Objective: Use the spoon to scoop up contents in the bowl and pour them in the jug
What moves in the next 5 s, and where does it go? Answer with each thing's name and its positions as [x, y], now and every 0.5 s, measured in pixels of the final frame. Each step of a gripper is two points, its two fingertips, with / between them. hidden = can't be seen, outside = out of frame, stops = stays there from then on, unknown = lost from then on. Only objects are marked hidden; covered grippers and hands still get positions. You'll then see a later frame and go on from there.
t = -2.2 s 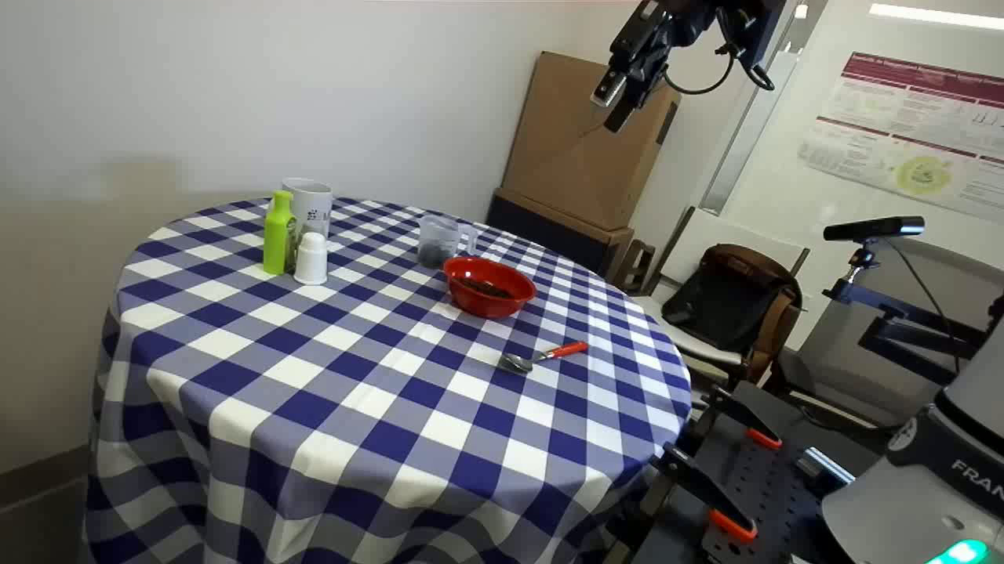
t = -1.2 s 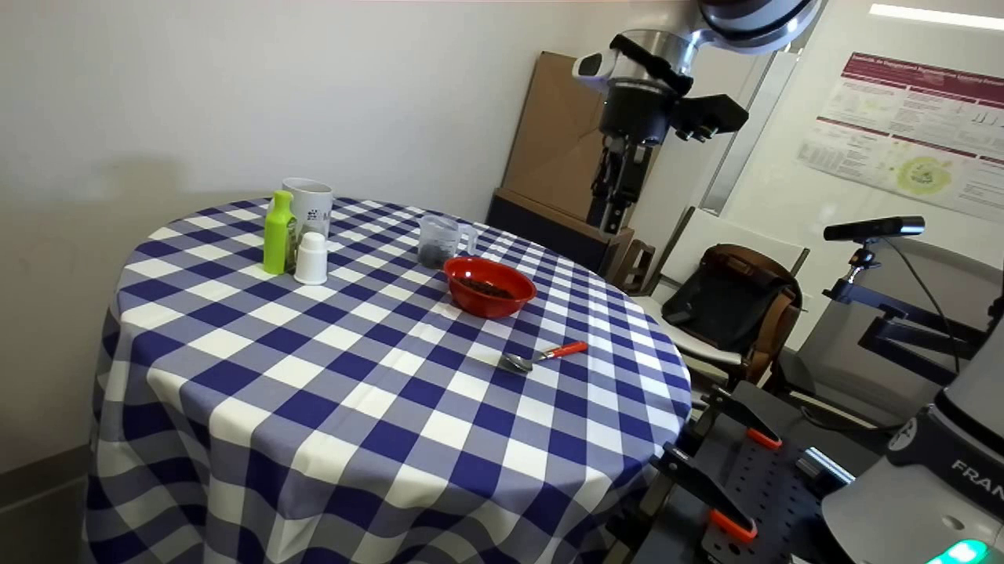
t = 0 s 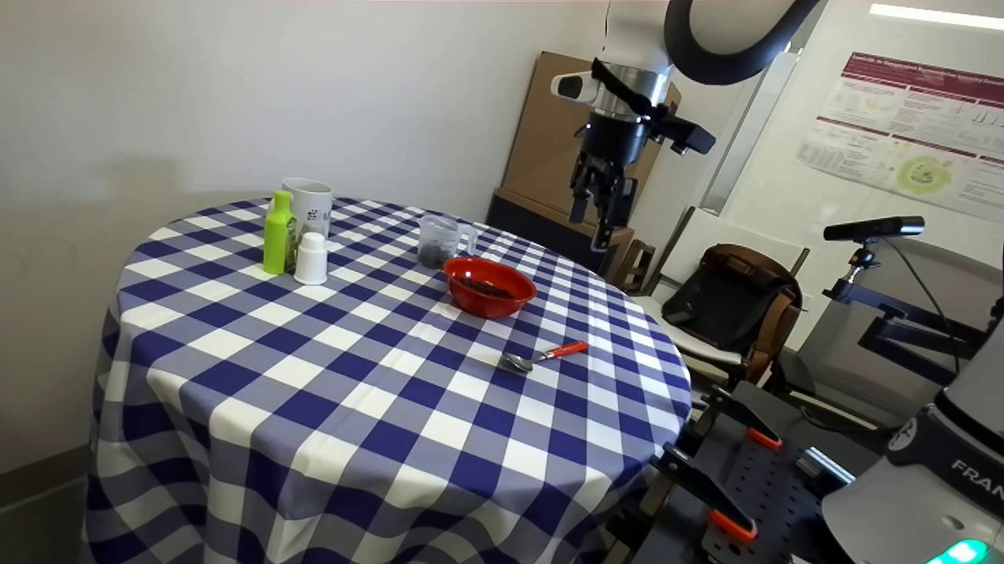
red-handled spoon: [543, 357] [543, 357] [543, 357] [543, 357] [540, 357] [535, 356] [527, 347] stops
gripper: [574, 222]/[595, 249] [581, 244]/[604, 272] [572, 289]/[598, 318] [550, 314]/[578, 345] [542, 319]/[569, 349] [543, 332]/[556, 348] [554, 341]/[555, 342] [554, 340]/[563, 350] [557, 317]/[578, 344] [561, 332]/[587, 361] [565, 339]/[575, 350]

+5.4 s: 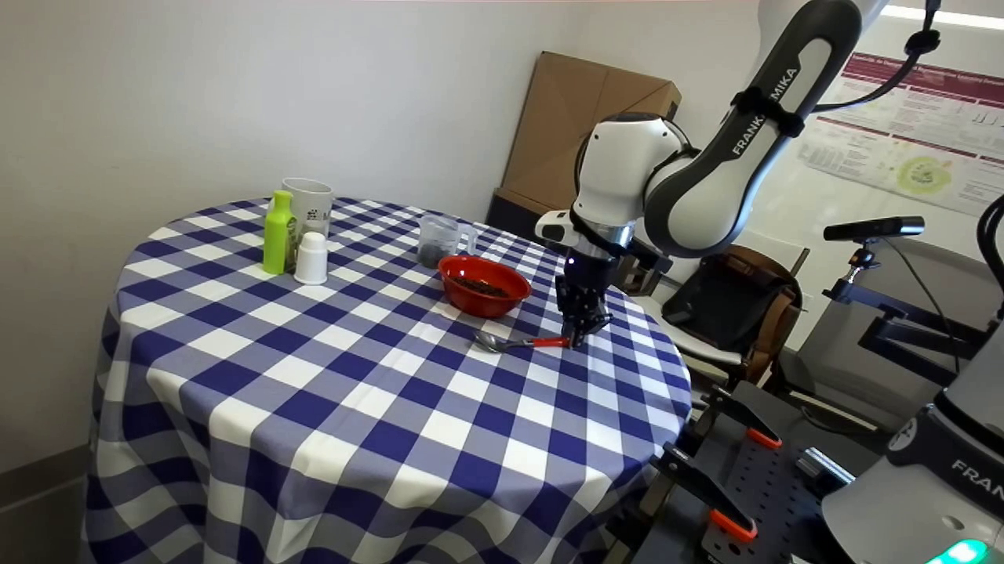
red-handled spoon: [521, 343] [505, 322] [479, 282] [471, 223] [473, 222] [477, 236] [482, 249] [483, 261] [491, 274] [506, 284] [519, 290]
gripper: [565, 339]/[571, 346] [551, 325]/[556, 332] [512, 291]/[518, 298] [509, 232]/[513, 239] [534, 213]/[539, 220] [523, 208]/[529, 216] [515, 210]/[522, 218] [516, 220]/[523, 227] [519, 232]/[526, 239] [539, 254]/[545, 261] [552, 269]/[558, 276]

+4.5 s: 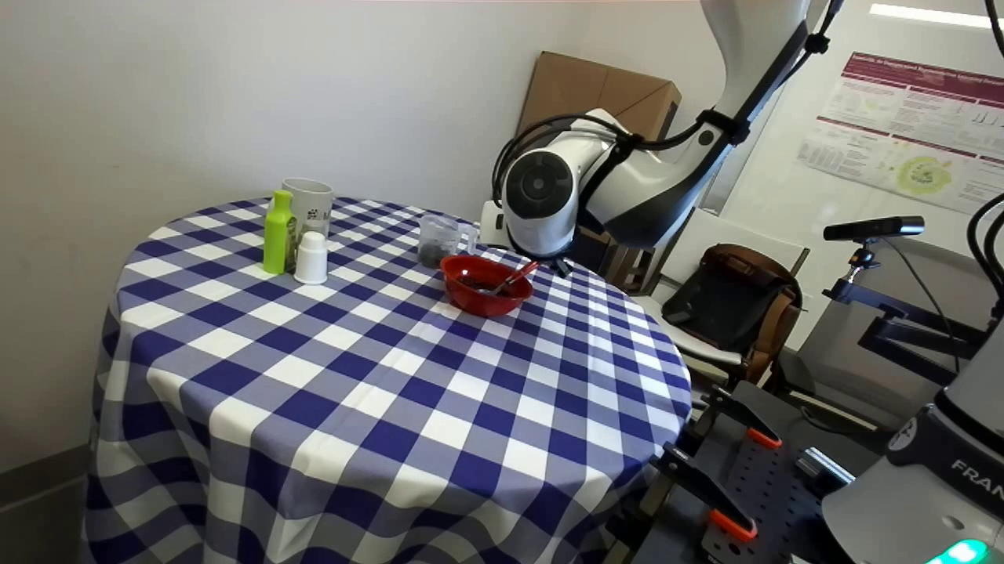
red-handled spoon: [505, 284] [519, 290] [519, 291] [515, 296] [518, 297] [519, 294] [520, 291] [522, 285] [518, 256] [506, 217] [493, 209]
red bowl: [485, 287] [499, 285] [500, 287] [497, 295] stops
gripper: [538, 252]/[544, 259] [552, 268]/[558, 276] [552, 272]/[557, 279] [551, 278]/[557, 285] [554, 276]/[561, 283] [556, 270]/[563, 275] [558, 264]/[565, 269] [566, 262]/[573, 266] [562, 235]/[568, 239] [553, 201]/[558, 206] [541, 193]/[546, 198]

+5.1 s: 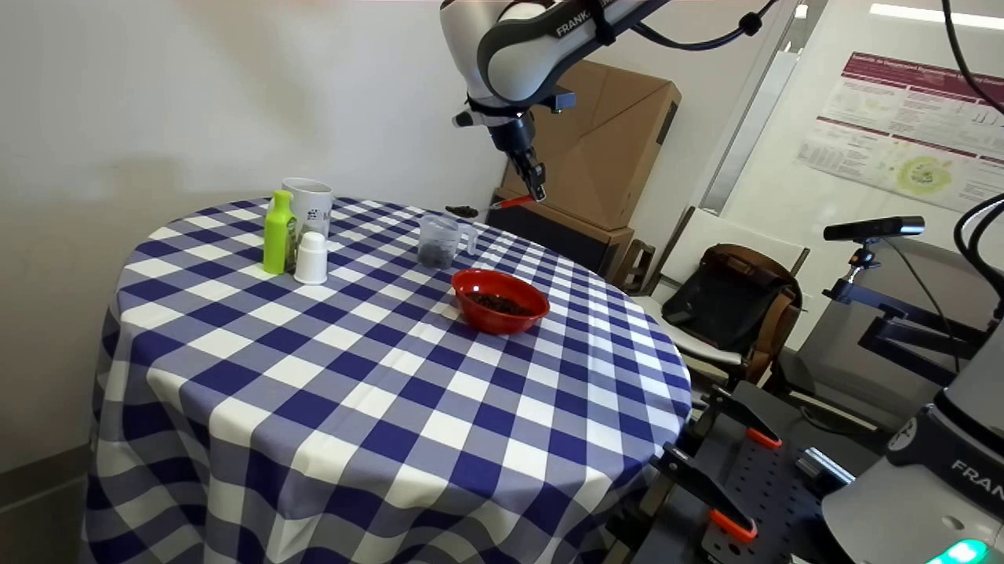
red-handled spoon: [489, 207] [476, 205] [463, 202] [454, 201] [466, 201] [474, 199] [476, 194] [477, 188] [521, 199] [572, 232] [563, 282]
gripper: [537, 194]/[541, 198] [520, 195]/[523, 198] [500, 193]/[504, 198] [500, 181]/[504, 186] [513, 183]/[516, 188] [524, 181]/[527, 187] [533, 177]/[536, 184] [530, 173]/[532, 181] [572, 203]/[571, 210] [624, 250]/[621, 256] [607, 312]/[601, 316]

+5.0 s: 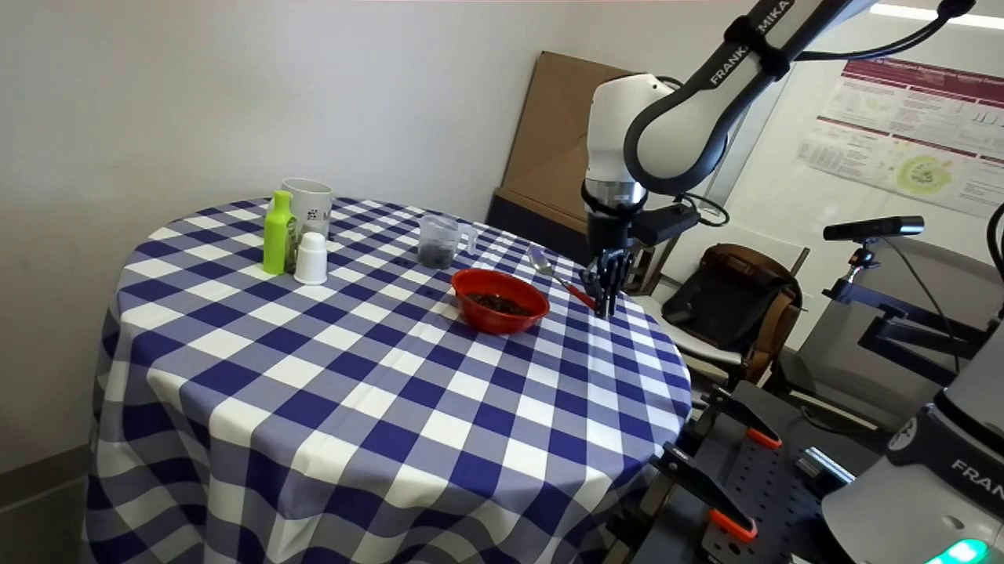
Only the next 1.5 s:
red-handled spoon: [563, 282] [564, 296] [564, 310] [565, 321]
gripper: [607, 312]/[601, 316] [606, 338]/[599, 340] [593, 338]/[578, 342] [581, 301]/[562, 308]

